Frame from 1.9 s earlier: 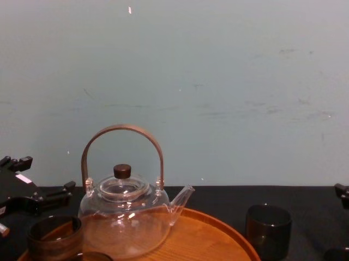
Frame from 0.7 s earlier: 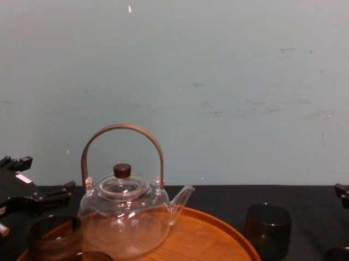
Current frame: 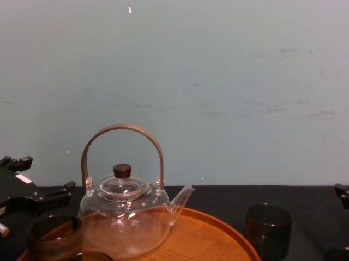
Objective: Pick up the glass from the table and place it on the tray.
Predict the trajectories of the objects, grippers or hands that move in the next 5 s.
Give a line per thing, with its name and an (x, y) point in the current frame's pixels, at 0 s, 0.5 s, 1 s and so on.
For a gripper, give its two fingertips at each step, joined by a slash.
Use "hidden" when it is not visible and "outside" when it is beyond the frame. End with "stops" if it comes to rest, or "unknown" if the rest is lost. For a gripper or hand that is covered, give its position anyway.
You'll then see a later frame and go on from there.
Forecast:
smoky glass cup: (338, 256) (338, 256) (338, 256) (338, 256) (338, 256) (338, 256) (338, 256) (338, 256) (338, 256) (338, 256) (327, 240)
right gripper: (338, 189)/(348, 171) (345, 190)/(348, 173) outside outside outside outside outside outside outside outside outside

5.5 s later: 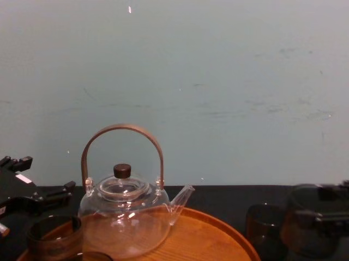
smoky glass cup: (313, 221) (246, 202) (189, 227) (177, 247) (178, 254) (181, 257) (183, 259) stops
right gripper: (299, 219)/(323, 193) (229, 200)/(255, 173) (173, 232)/(200, 198) (161, 260)/(182, 234) (163, 260)/(183, 250) (165, 260)/(187, 258) (167, 260)/(190, 260) (166, 260)/(192, 260) (166, 260)/(193, 259) (189, 260)/(216, 256) (244, 250)/(267, 230)

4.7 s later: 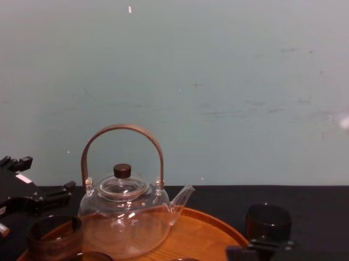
smoky glass cup: (268, 232) (268, 232) (268, 232) (268, 232) (268, 232) (268, 232) (269, 231) (269, 231) (270, 230) (273, 222) (278, 210)
right gripper: (204, 260)/(230, 254) (270, 243)/(292, 215) (304, 224)/(334, 203) (296, 226)/(329, 207) (277, 232)/(314, 212) (263, 230)/(297, 213) (257, 230)/(290, 213) (254, 229)/(285, 213) (253, 229)/(284, 213) (256, 221)/(287, 206) (261, 209)/(292, 194)

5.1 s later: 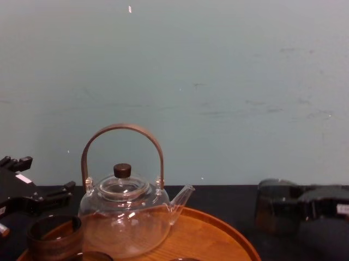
smoky glass cup: (279, 207) (275, 177) (245, 189) (216, 213) (210, 228) (210, 235) (211, 238) (210, 239) stops
right gripper: (262, 206)/(293, 192) (260, 175)/(290, 161) (230, 189)/(258, 170) (199, 215)/(228, 192) (195, 230)/(221, 207) (194, 240)/(220, 216) (195, 244)/(221, 220) (195, 245)/(223, 220) (195, 245)/(223, 219) (218, 240)/(244, 213) (255, 231)/(280, 204)

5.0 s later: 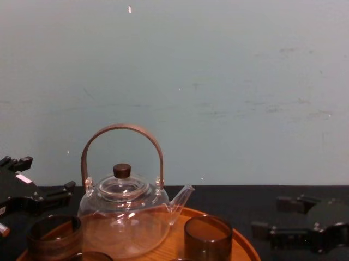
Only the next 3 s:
right gripper: (255, 231)/(280, 204) (300, 180)/(334, 165) (317, 189)/(342, 173) (329, 197)/(348, 180) (328, 199)/(348, 182) stops

